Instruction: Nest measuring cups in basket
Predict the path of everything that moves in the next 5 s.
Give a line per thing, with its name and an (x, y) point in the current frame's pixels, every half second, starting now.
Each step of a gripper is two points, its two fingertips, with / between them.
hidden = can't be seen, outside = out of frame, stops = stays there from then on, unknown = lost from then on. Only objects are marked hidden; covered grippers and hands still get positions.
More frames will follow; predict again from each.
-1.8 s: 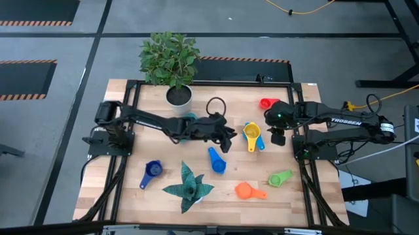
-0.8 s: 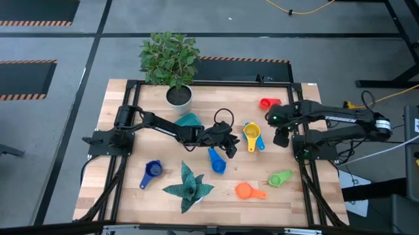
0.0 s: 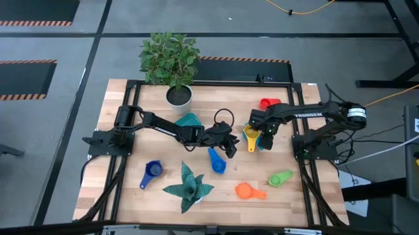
yellow measuring cup: (251, 134) (249, 135) (247, 135) (247, 135) (245, 134) stops
light blue measuring cup: (253, 134) (251, 136) (249, 136) (249, 136) (247, 136) (245, 136) stops
robot's right gripper: (265, 139)/(266, 135) (260, 142)/(262, 138) (257, 143)/(259, 139) (257, 143)/(259, 139) (255, 143)/(256, 138) (251, 142)/(253, 138) stops

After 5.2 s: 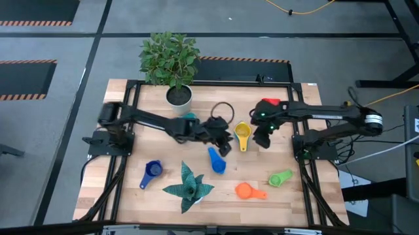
navy measuring cup: (152, 172) (152, 172) (152, 172) (152, 172) (151, 174) (152, 177) (152, 177) (152, 177) (156, 174) (172, 164) (194, 138)
robot's left gripper: (230, 135)/(232, 138) (191, 139)/(193, 142) (159, 145)/(161, 148) (151, 158)/(153, 161) (151, 160)/(153, 163) (153, 162)/(155, 165) (152, 164)/(154, 168) (155, 165)/(156, 169) (159, 166)/(159, 167) (172, 155)/(172, 155) (191, 128)/(191, 128)
robot's right gripper: (254, 139)/(255, 135) (263, 137)/(264, 132) (260, 138)/(261, 133) (259, 144)/(259, 140) (259, 144)/(259, 140) (259, 144)/(259, 140) (259, 144)/(259, 140) (259, 144)/(259, 140) (259, 144)/(259, 140) (257, 141)/(256, 136) (248, 124)/(248, 119)

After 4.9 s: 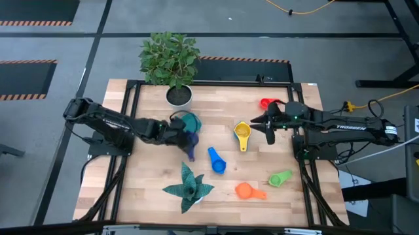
navy measuring cup: (191, 142) (208, 123) (208, 121) (208, 119) (208, 118) (208, 118) (208, 118) (209, 117) (214, 111) (238, 106) (242, 119)
robot's left gripper: (187, 134)/(187, 134) (202, 116)/(202, 116) (202, 112)/(203, 112) (202, 112)/(202, 112) (202, 112)/(202, 112) (202, 112)/(202, 112) (202, 112)/(202, 112) (202, 112)/(202, 112) (201, 112)/(204, 113) (202, 114)/(204, 116) (203, 117)/(205, 119)
robot's right gripper: (250, 126)/(251, 121) (237, 124)/(238, 120) (228, 130)/(228, 126) (221, 134)/(221, 129) (214, 136)/(215, 131) (215, 135)/(215, 132) (215, 134)/(215, 133) (215, 134)/(215, 133) (222, 125)/(222, 125) (247, 121)/(247, 120) (249, 134)/(249, 134)

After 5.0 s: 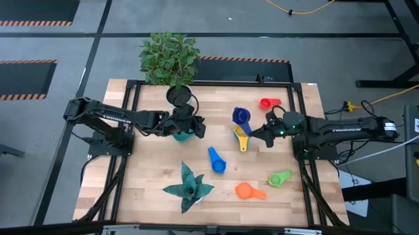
navy measuring cup: (242, 119) (244, 125) (242, 129) (243, 130) (243, 131) (243, 131) (242, 131) (242, 132) (243, 134) stops
robot's right gripper: (249, 134)/(249, 134) (250, 139)/(250, 139) (248, 143)/(248, 143) (248, 144)/(248, 144) (248, 144)/(248, 144) (248, 144)/(248, 144) (248, 144)/(248, 144) (247, 145)/(248, 145) (246, 147)/(247, 146) (247, 148)/(247, 147) (247, 151)/(248, 148)

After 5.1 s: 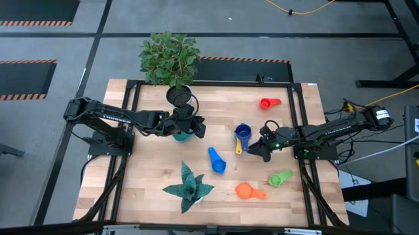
robot's right gripper: (247, 152)/(248, 148) (251, 161)/(251, 157) (262, 180)/(260, 175) (267, 187)/(264, 182) (268, 183)/(266, 177) (265, 186)/(264, 180) (264, 187)/(263, 181) (263, 197)/(259, 184) (261, 199)/(261, 185) (261, 202)/(264, 189) (262, 204)/(264, 190)

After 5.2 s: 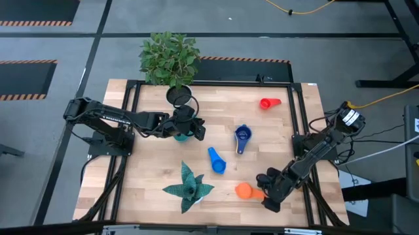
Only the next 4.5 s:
robot's left gripper: (203, 119)/(205, 121) (203, 119)/(205, 121) (203, 119)/(205, 121) (203, 119)/(205, 121) (203, 119)/(205, 121) (203, 119)/(205, 121) (203, 119)/(205, 121) (217, 142)/(219, 144) (229, 169)/(229, 172) (227, 168)/(228, 172)
robot's right gripper: (263, 203)/(264, 190) (263, 200)/(263, 190) (263, 198)/(263, 190) (263, 197)/(263, 191) (263, 196)/(263, 192) (263, 196)/(263, 193) (263, 195)/(263, 195) (262, 194)/(262, 194) (258, 190)/(258, 190) (255, 186)/(255, 186)

